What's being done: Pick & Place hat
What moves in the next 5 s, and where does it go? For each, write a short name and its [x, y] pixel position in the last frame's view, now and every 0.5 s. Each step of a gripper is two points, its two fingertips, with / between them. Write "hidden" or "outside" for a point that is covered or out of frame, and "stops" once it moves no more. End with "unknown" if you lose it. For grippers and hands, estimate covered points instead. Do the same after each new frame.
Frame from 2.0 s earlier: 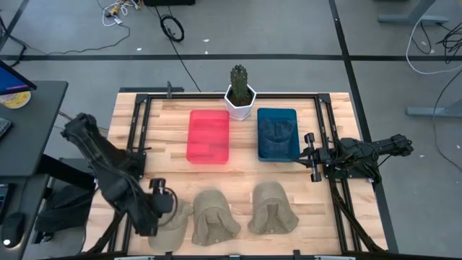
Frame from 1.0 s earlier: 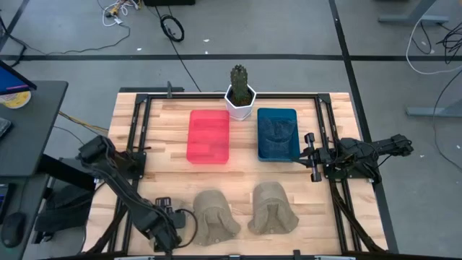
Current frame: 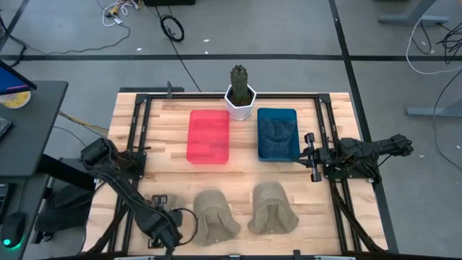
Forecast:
khaki cap: [166, 220] [173, 195] [190, 161] [203, 141] [209, 140] [209, 148] [207, 152] [205, 156] stops
red plastic bin: [208, 136] [208, 136] [208, 136] [208, 136] [209, 140] [209, 144] [207, 148] stops
robot's left gripper: [159, 222]/[159, 223] [171, 199]/[171, 199] [187, 165]/[187, 165] [205, 133]/[205, 133] [208, 144]/[208, 144] [211, 151]/[211, 152] [207, 158]/[207, 158] [206, 156]/[206, 161] [208, 161]/[208, 170] [207, 191]/[206, 200] [213, 210]/[211, 219]

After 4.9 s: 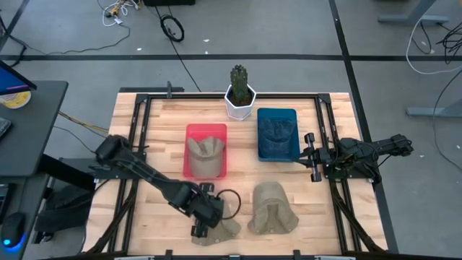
khaki cap: [214, 218] [214, 218] [213, 218] [211, 217] [209, 216] [208, 216] [205, 215] [200, 211] [197, 203] [206, 179] [205, 151]
robot's left gripper: [213, 208]/[212, 217] [215, 209]/[214, 218] [211, 215]/[211, 216] [212, 216]/[212, 217] [208, 201]/[207, 209] [210, 201]/[209, 212] [208, 206]/[208, 208] [203, 208]/[203, 208] [202, 200]/[202, 200] [210, 177]/[210, 177] [209, 139]/[209, 140]

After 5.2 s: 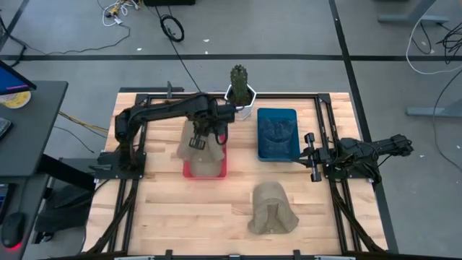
khaki cap: [201, 139] [202, 142] [206, 140] [210, 145] [212, 147] stops
robot's left gripper: [204, 132]/[204, 132] [203, 133]/[203, 133] [210, 135]/[210, 136] [215, 137]/[215, 137] [223, 144]/[223, 144] [218, 146]/[218, 146] [219, 137]/[217, 144] [210, 139]/[208, 146] [199, 149]/[199, 149] [204, 156]/[204, 156] [202, 158]/[202, 158]

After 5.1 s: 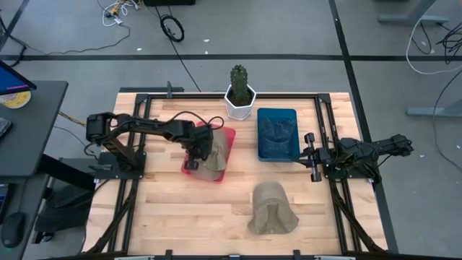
robot's left gripper: [201, 158]/[201, 158] [207, 149]/[207, 149] [212, 153]/[212, 153] [211, 152]/[211, 152] [217, 151]/[217, 151] [236, 173]/[235, 173] [243, 194]/[243, 194] [259, 195]/[259, 195] [266, 199]/[265, 202] [271, 200]/[268, 212] [272, 200]/[271, 210]

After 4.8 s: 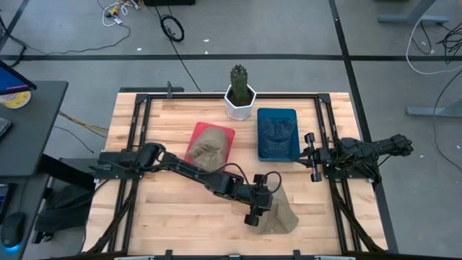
khaki cap: [272, 209] [274, 207] [270, 203] [258, 201] [241, 199] [228, 188] [214, 164] [211, 157] [207, 149] stops
robot's left gripper: [272, 199]/[270, 209] [274, 199]/[273, 209] [269, 194]/[269, 199] [261, 195]/[261, 195] [249, 192]/[249, 193] [237, 179]/[237, 179] [223, 156]/[223, 156] [219, 146]/[219, 147] [213, 141]/[213, 141] stops

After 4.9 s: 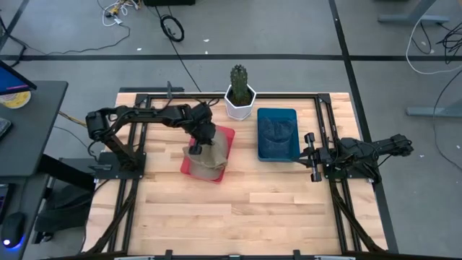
robot's left gripper: [211, 143]/[211, 143] [212, 134]/[211, 139] [197, 139]/[197, 140] [198, 155]/[198, 155] [198, 161]/[198, 161] [209, 155]/[209, 155] [222, 153]/[222, 153] [220, 157]/[219, 157] [227, 147]/[227, 147] [229, 170]/[229, 171] [215, 166]/[215, 167]

